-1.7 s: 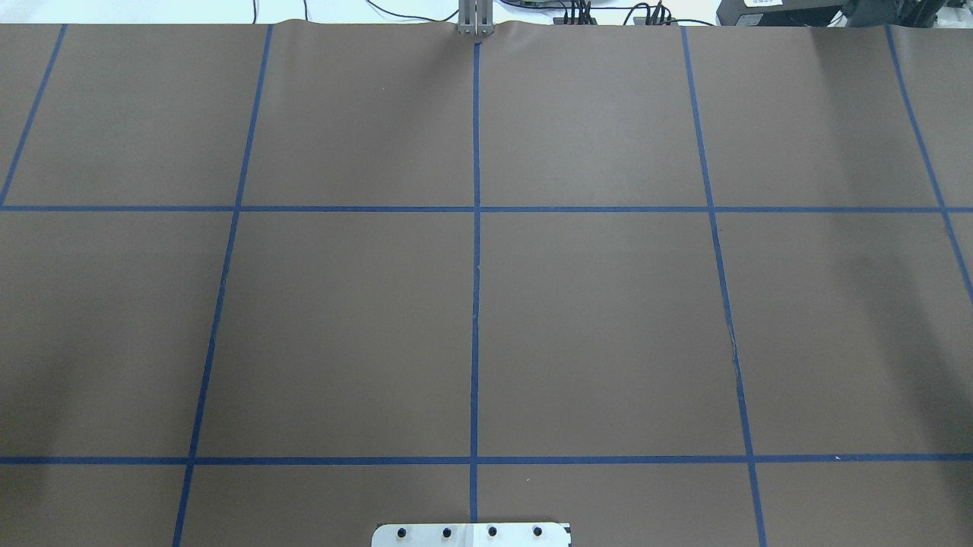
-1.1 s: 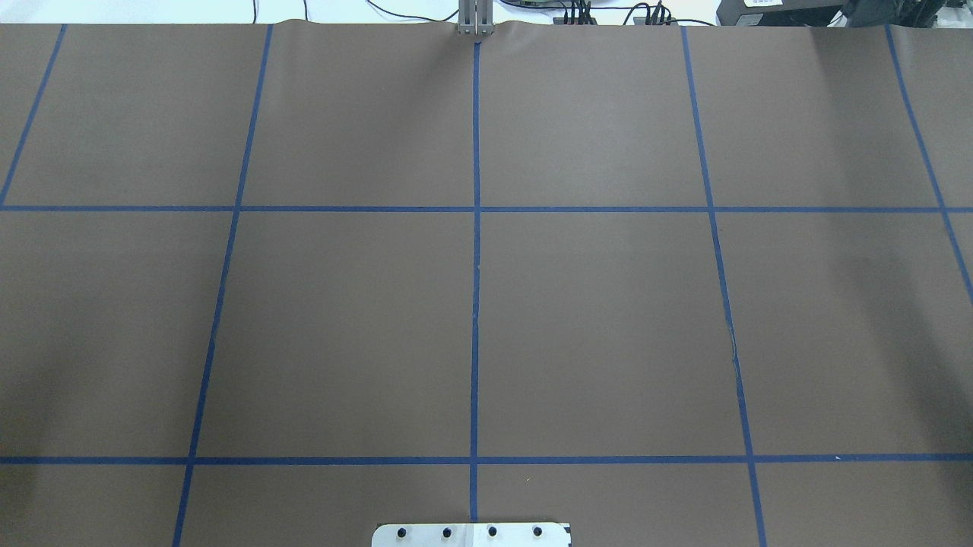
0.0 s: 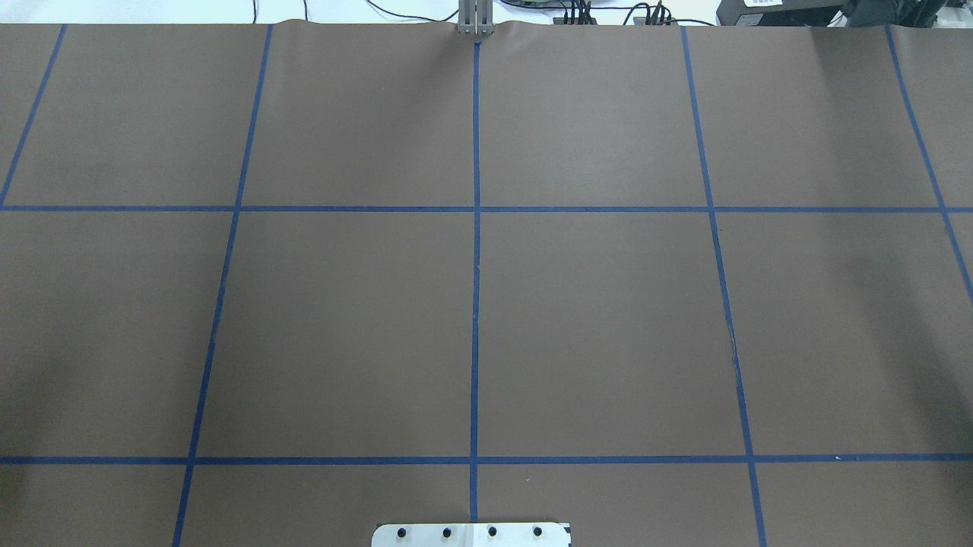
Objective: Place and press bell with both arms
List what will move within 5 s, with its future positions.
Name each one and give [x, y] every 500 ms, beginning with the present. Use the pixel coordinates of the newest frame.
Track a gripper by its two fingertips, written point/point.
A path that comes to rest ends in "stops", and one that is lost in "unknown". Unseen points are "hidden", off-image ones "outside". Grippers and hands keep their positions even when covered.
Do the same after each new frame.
light blue bell: hidden hidden hidden hidden hidden hidden [12, 386] [93, 310] [216, 251] [353, 243] hidden
robot's left gripper: outside outside outside outside outside outside outside/[14, 420] [84, 293]/[118, 304] [203, 236]/[244, 244] [337, 240]/[380, 246] [426, 260]/[466, 265]
robot's right gripper: outside outside outside outside outside outside [971, 220]/outside stops

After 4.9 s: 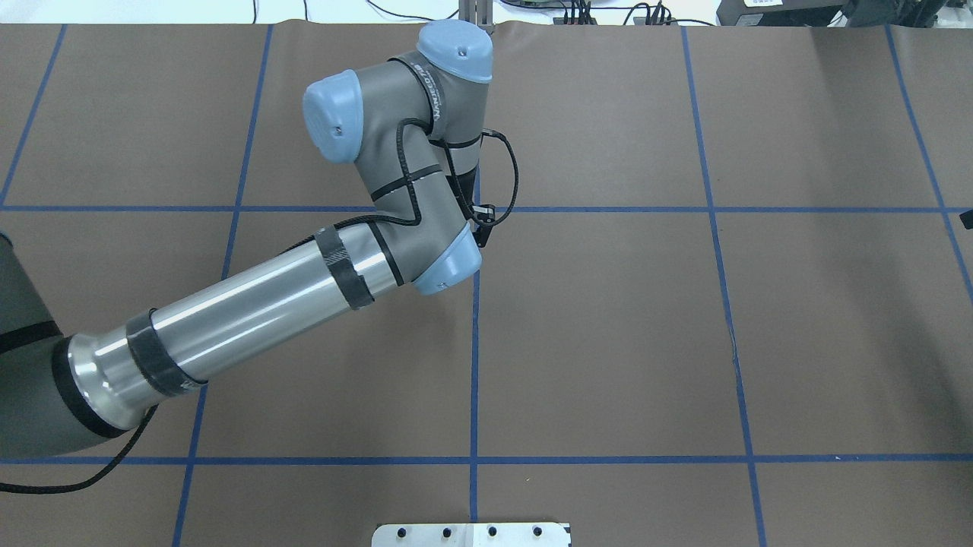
robot's left gripper: [415, 255]/[456, 260] [444, 281]/[483, 286] [449, 293]/[488, 298] [454, 298]/[493, 303] [454, 297]/[500, 303] [446, 246]/[503, 250] [357, 191]/[417, 192] [221, 192]/[282, 195] [134, 209]/[195, 217] [125, 211]/[186, 219] [125, 211]/[186, 219]
robot's right gripper: [968, 220]/outside [967, 221]/outside [967, 222]/outside [968, 222]/outside [967, 222]/outside [945, 199]/outside [791, 162]/[847, 159] [603, 216]/[652, 215] [511, 261]/[512, 261] [483, 282]/[483, 282] [482, 291]/[482, 291]

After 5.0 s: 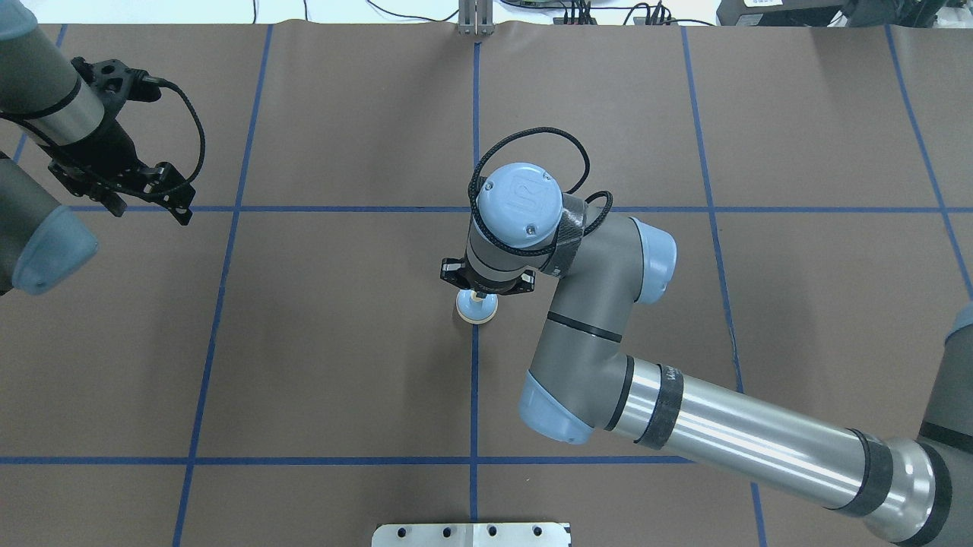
robot's left gripper: [125, 211]/[186, 219] [126, 211]/[186, 219] [123, 207]/[184, 215] [88, 194]/[150, 204] outside/[15, 197] outside outside outside stops
robot's right gripper: [482, 291]/[482, 291] [483, 298]/[483, 298] [482, 289]/[482, 289] [604, 231]/[604, 231] [805, 188]/[805, 188] outside outside outside stops

